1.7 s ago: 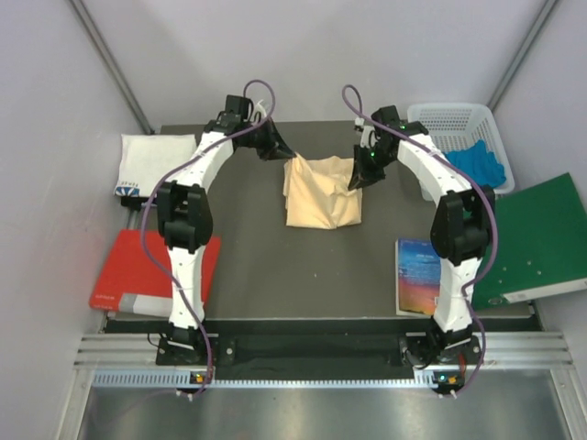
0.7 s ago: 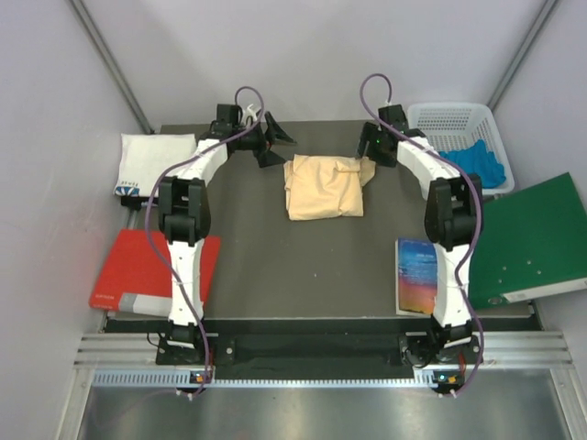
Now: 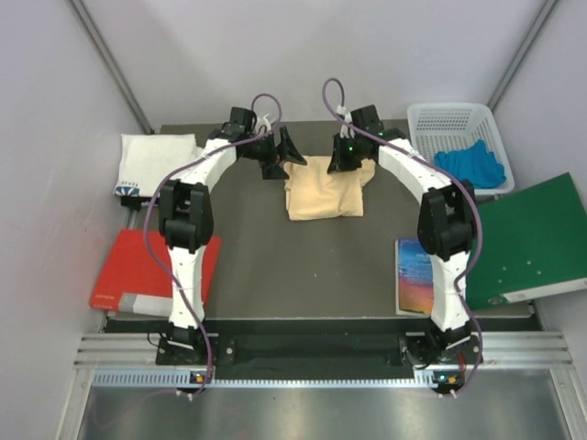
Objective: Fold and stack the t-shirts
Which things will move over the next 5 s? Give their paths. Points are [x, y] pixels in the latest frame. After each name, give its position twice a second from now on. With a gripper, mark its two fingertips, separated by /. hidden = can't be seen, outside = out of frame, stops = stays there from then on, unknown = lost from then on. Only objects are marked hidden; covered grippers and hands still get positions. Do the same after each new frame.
robot's left gripper: [289, 177]/[306, 163] [303, 188]/[319, 173] [306, 179]/[321, 165] [319, 151]/[319, 151] [313, 169]/[313, 169] [303, 167]/[303, 167] [295, 180]/[302, 173] [289, 216]/[309, 205] [303, 209]/[306, 208] [301, 207]/[301, 207] [300, 208]/[300, 208]
robot's right gripper: [330, 171]/[330, 171] [335, 163]/[335, 163] [351, 160]/[351, 160] [337, 155]/[337, 155] [337, 177]/[337, 177] [346, 175]/[346, 175] [365, 173]/[381, 179] [367, 212]/[385, 218] [364, 200]/[369, 202] [367, 204]/[367, 204] [374, 207]/[374, 207]

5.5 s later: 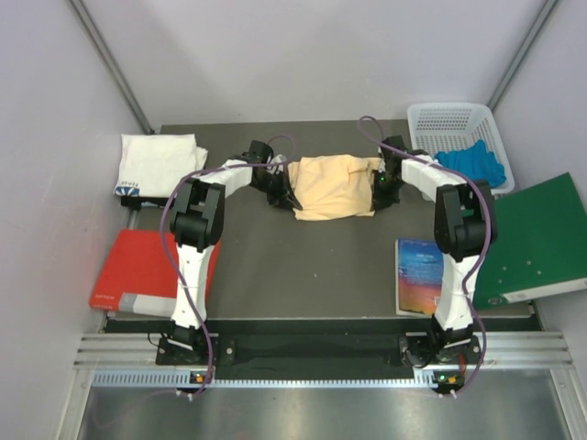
robot's left gripper: [300, 209]/[300, 209] [282, 208]/[302, 196] [284, 167]/[304, 157] [296, 173]/[312, 158] [305, 164]/[308, 161] [298, 168]/[298, 168] [292, 173]/[303, 157] [295, 160]/[308, 146] [323, 177]/[334, 161] [327, 188]/[338, 171] [322, 189]/[336, 176]
robot's right gripper: [376, 210]/[376, 210] [376, 208]/[403, 210] [368, 169]/[386, 170] [360, 171]/[370, 172] [357, 165]/[359, 165] [367, 154]/[367, 154] [362, 161]/[378, 168] [366, 141]/[366, 141] [345, 163]/[345, 163] [340, 153]/[340, 153] [346, 154]/[346, 154]

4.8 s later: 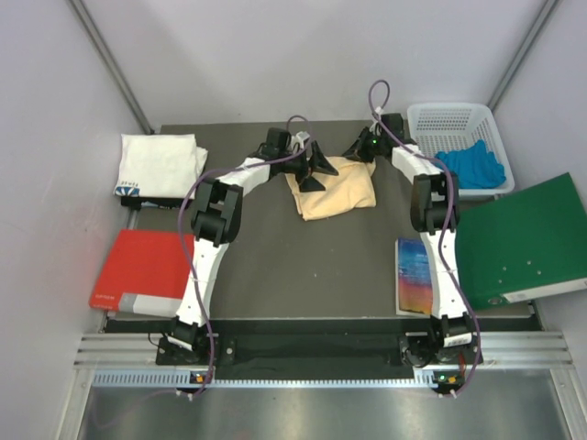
white t-shirt with blue flower print: [160, 165] [160, 165] [160, 165] [160, 165] [160, 165] [161, 164] [164, 165] [178, 167] [192, 168] [199, 170] [199, 170]
robot's left gripper: [325, 189]/[337, 174] [316, 187]/[332, 174] [233, 163]/[256, 151] [182, 173]/[210, 172] [162, 189]/[189, 191] [177, 193]/[181, 192] [181, 194]/[183, 194] [200, 195]/[202, 195] [225, 195]/[251, 190] [206, 178]/[230, 165] [164, 174]/[181, 153]
robot's right gripper: [344, 156]/[344, 156] [358, 129]/[358, 129] [349, 200]/[349, 200] [348, 212]/[348, 212] stops

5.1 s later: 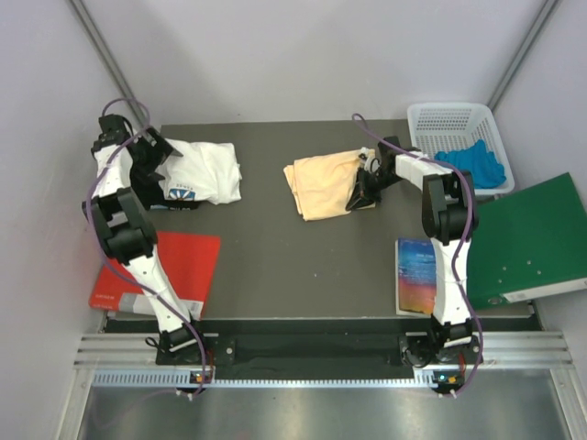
white t-shirt with blue flower print: [199, 170] [199, 170] [197, 169] [190, 163] [194, 170] [192, 169] [185, 162] [177, 161] stops
robot's left gripper: [165, 177]/[182, 155] [164, 179]/[169, 173] [164, 164]/[164, 164] [146, 146]/[146, 146] [148, 174]/[164, 153] [159, 192]/[171, 175] [155, 160]/[155, 160] [143, 157]/[143, 157] [128, 172]/[146, 153] [138, 170]/[162, 150] [164, 222]/[180, 197]

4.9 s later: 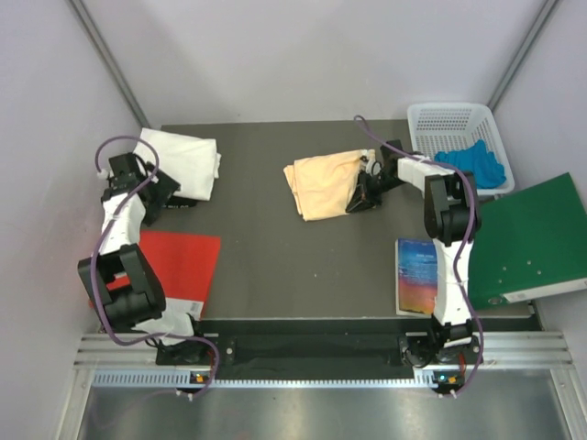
white t-shirt with blue flower print: [176, 164] [176, 164] [176, 164] [177, 164] [217, 155] [263, 151] [268, 167] stops
black t-shirt: [164, 179] [164, 179] [164, 179] [164, 179] [204, 170] [247, 167] [246, 182] stops
robot's left gripper: [160, 214]/[178, 190] [166, 229]/[176, 202] [168, 216]/[175, 189] [175, 199]/[175, 198] [189, 181]/[189, 181] [261, 189]/[262, 189] [257, 211]/[257, 210] [248, 230]/[266, 209] [228, 166]/[248, 149] [205, 176]/[224, 157] [213, 177]/[230, 159]
robot's right gripper: [347, 212]/[347, 212] [347, 215]/[347, 215] [347, 215]/[347, 215] [348, 217]/[348, 217] [348, 218]/[348, 218] [348, 215]/[349, 216] [347, 204]/[353, 206] [353, 201]/[364, 204] [345, 183]/[356, 187] [339, 178]/[350, 182] [338, 180]/[350, 184]

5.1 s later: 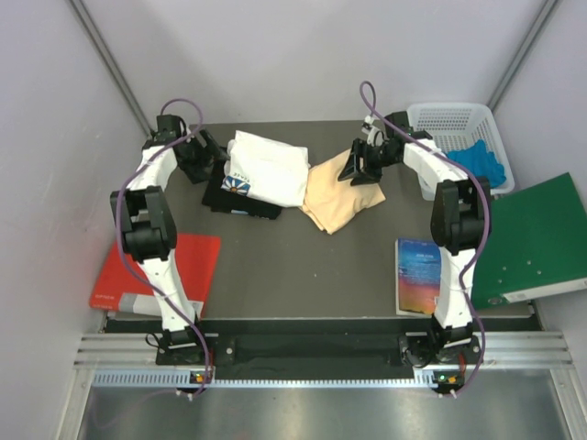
white t-shirt with blue flower print: [267, 169] [267, 169] [267, 169] [267, 170] [269, 165] [255, 153] [248, 166] stops
robot's left gripper: [214, 177]/[231, 159] [212, 165]/[230, 148] [226, 169]/[244, 153] [237, 167]/[239, 166] [245, 150]/[245, 150] [229, 132]/[229, 132] [221, 161]/[221, 161] [212, 182]/[231, 164] [208, 148]/[233, 136] [303, 215]/[325, 207] [307, 221]/[331, 211]
robot's right gripper: [338, 180]/[350, 185] [339, 184]/[350, 189] [338, 184]/[350, 189] [338, 186]/[350, 190] [336, 190]/[347, 195] [332, 193]/[344, 198] [332, 193]/[344, 198] [333, 193]/[345, 198] [337, 176]/[337, 176] [346, 189]/[346, 189] [346, 189]/[346, 189]

